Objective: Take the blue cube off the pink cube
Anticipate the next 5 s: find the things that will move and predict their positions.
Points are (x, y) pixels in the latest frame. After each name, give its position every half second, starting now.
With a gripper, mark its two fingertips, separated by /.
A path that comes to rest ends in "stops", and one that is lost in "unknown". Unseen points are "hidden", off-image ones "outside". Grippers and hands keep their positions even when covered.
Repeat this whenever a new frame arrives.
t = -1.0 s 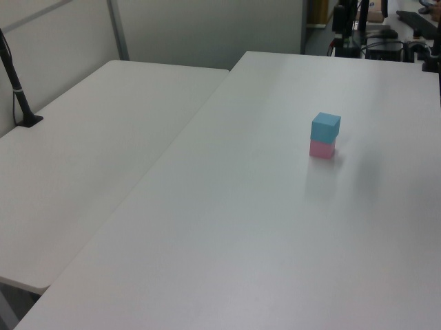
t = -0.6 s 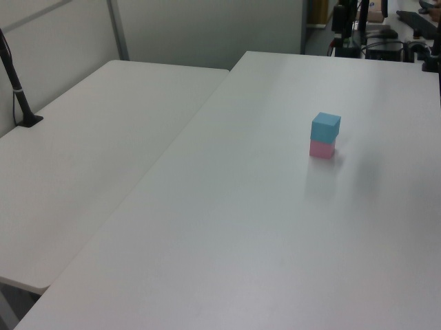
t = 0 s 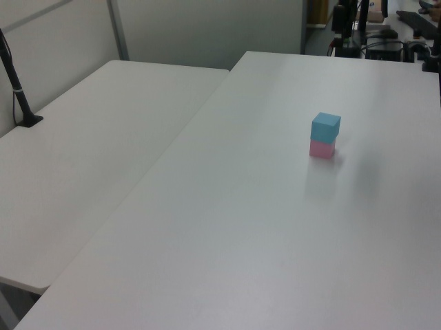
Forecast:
blue cube: (325, 128) (325, 128) (325, 128) (325, 128) (325, 128) (325, 128) (325, 128) (327, 126) (337, 109) (366, 91) (373, 96)
gripper: (347, 38)/(339, 48) (345, 38)/(344, 49) (347, 60)/(345, 71) (336, 91)/(330, 104) (335, 103)/(327, 116) (333, 111)/(326, 125) (333, 117)/(327, 129) (331, 118)/(327, 128) (340, 100)/(338, 110) (370, 83)/(370, 91) (377, 88)/(376, 97)

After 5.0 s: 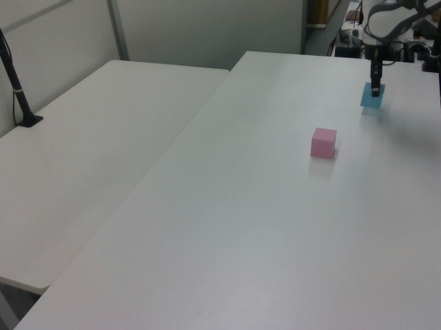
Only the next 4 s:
gripper: (377, 88)/(376, 96) (377, 93)/(376, 102) (379, 80)/(377, 93) (373, 50)/(363, 59) (361, 40)/(346, 49) (352, 36)/(343, 44) (338, 41)/(331, 53) stops

